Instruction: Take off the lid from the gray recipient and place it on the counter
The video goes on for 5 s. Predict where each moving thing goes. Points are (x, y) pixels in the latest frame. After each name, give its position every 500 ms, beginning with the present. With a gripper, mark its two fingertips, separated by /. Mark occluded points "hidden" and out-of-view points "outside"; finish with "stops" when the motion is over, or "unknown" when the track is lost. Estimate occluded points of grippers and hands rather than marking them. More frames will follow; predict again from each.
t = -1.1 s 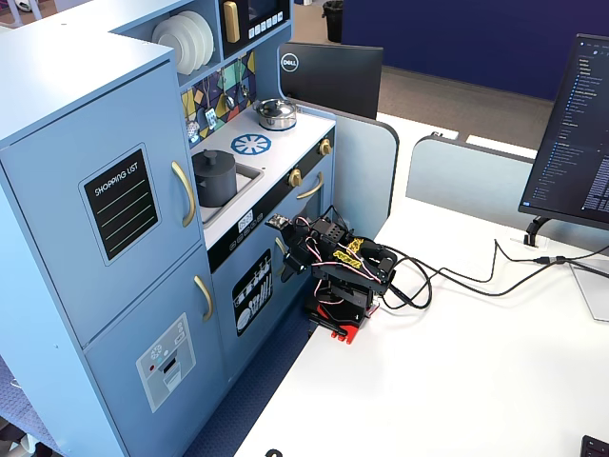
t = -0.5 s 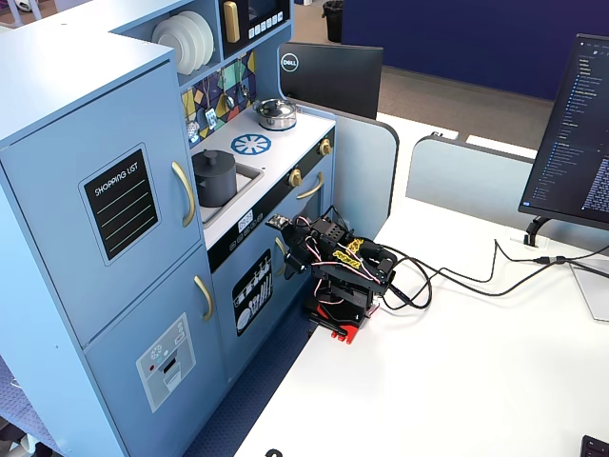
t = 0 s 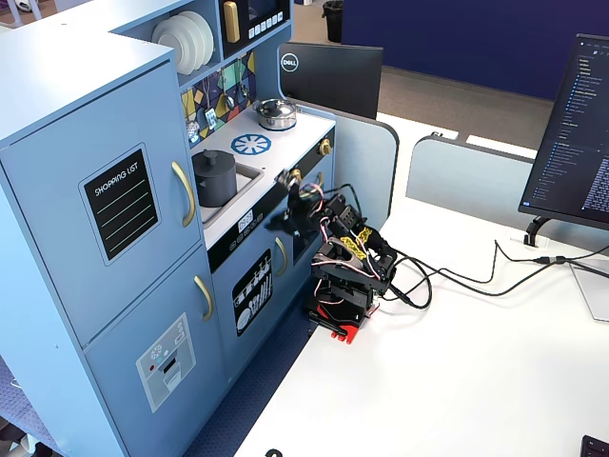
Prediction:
gray pot lid: (212, 163) (212, 163) (212, 163) (212, 163) (214, 159) (223, 143) (253, 130) (269, 142) (264, 152) stops
black robot gripper: (265, 227)/(270, 221) (236, 191)/(248, 182) (216, 168)/(229, 158) (209, 165)/(217, 157) (205, 159)/(209, 153) (214, 141)/(219, 136) (246, 128)/(252, 124) (261, 140)/(268, 137) (255, 151)/(263, 146) (250, 152)/(267, 145) (255, 151)/(272, 144)

